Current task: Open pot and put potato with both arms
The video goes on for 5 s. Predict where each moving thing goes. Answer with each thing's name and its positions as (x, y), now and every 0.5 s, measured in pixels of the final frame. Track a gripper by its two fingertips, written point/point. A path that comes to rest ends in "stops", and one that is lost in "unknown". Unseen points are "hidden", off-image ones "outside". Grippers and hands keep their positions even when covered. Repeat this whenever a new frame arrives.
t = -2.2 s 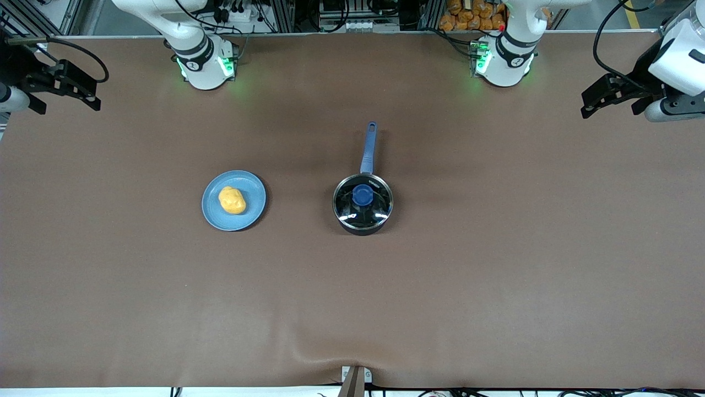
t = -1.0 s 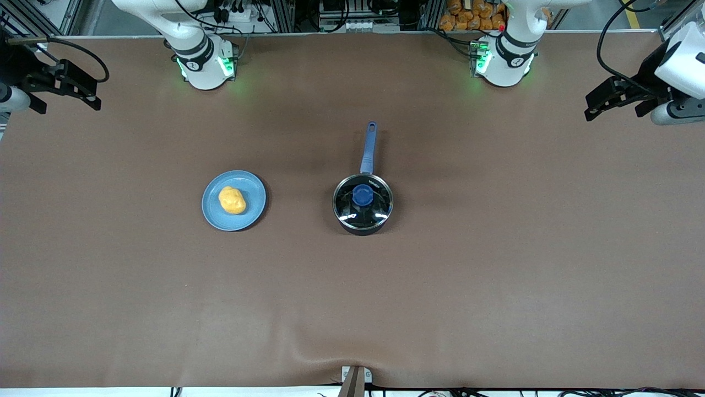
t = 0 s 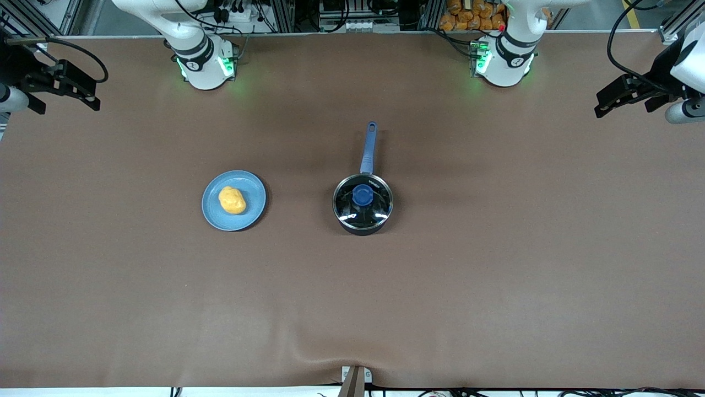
glass lid with blue knob: (362, 201) (362, 201) (362, 201) (362, 201) (362, 201) (362, 201) (362, 201) (362, 201) (361, 201) (367, 201) (407, 213)
robot's left gripper: (598, 114)/(644, 108) (588, 128)/(634, 124) (538, 140)/(583, 141) (430, 155)/(470, 157) (367, 177)/(402, 184) (351, 185)/(382, 192) (345, 188)/(376, 195) (344, 190)/(374, 197) (349, 193)/(370, 198) (351, 194)/(371, 198) (390, 200)/(413, 202)

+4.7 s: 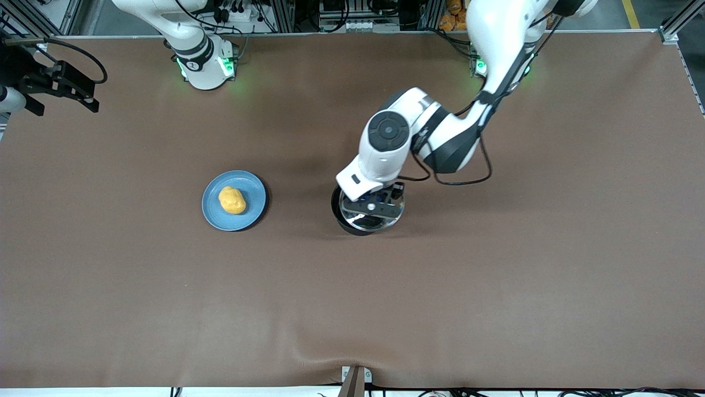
glass lid with blue knob: (372, 202) (440, 223) (507, 244) (529, 255) stops
robot's left gripper: (360, 193)/(382, 197) (443, 220)/(467, 219) (515, 245)/(535, 241) (524, 251)/(543, 249) (522, 252)/(541, 251) (536, 266)/(568, 265) (596, 216)/(640, 214) (618, 167)/(666, 165) (612, 134)/(662, 132) (605, 114)/(652, 111) (591, 115)/(638, 114)
robot's right gripper: (45, 111)/(95, 108) (45, 111)/(95, 108) (46, 111)/(96, 108) (48, 111)/(98, 107) (52, 111)/(103, 107) (52, 112)/(102, 107) (56, 116)/(106, 111) (107, 163)/(148, 158) (188, 204)/(221, 195) (218, 207)/(245, 195) (218, 208)/(244, 195)

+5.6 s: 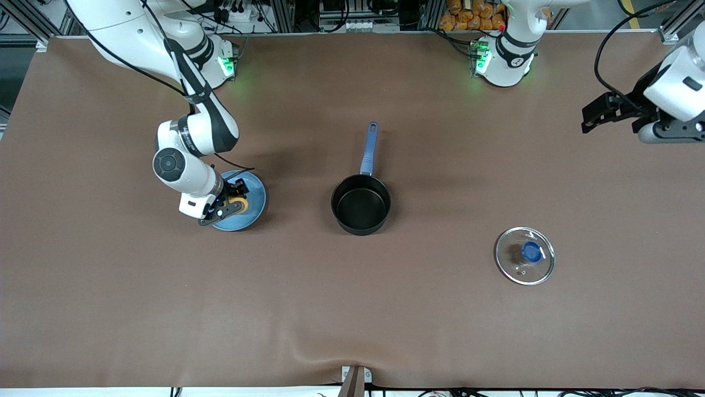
yellow potato: (236, 204) (283, 200) (328, 197) (354, 205) (358, 211) (364, 213) (361, 213) (354, 212) (357, 208) stops
robot's left gripper: (585, 129)/(631, 128) (577, 135)/(623, 135) (576, 137)/(621, 137) (575, 138)/(621, 138) (571, 138)/(617, 139) (571, 139)/(616, 139) (571, 139)/(616, 139) (571, 139)/(616, 139) (570, 137)/(616, 138) (574, 134)/(621, 135) (585, 129)/(634, 128)
robot's right gripper: (224, 205)/(242, 196) (249, 200)/(270, 195) (321, 186)/(343, 190) (345, 194)/(366, 199) (349, 203)/(368, 209) (348, 203)/(375, 211) (348, 199)/(377, 207) (294, 215)/(325, 229) (181, 208)/(214, 221) (79, 174)/(121, 179) (49, 131)/(94, 137)

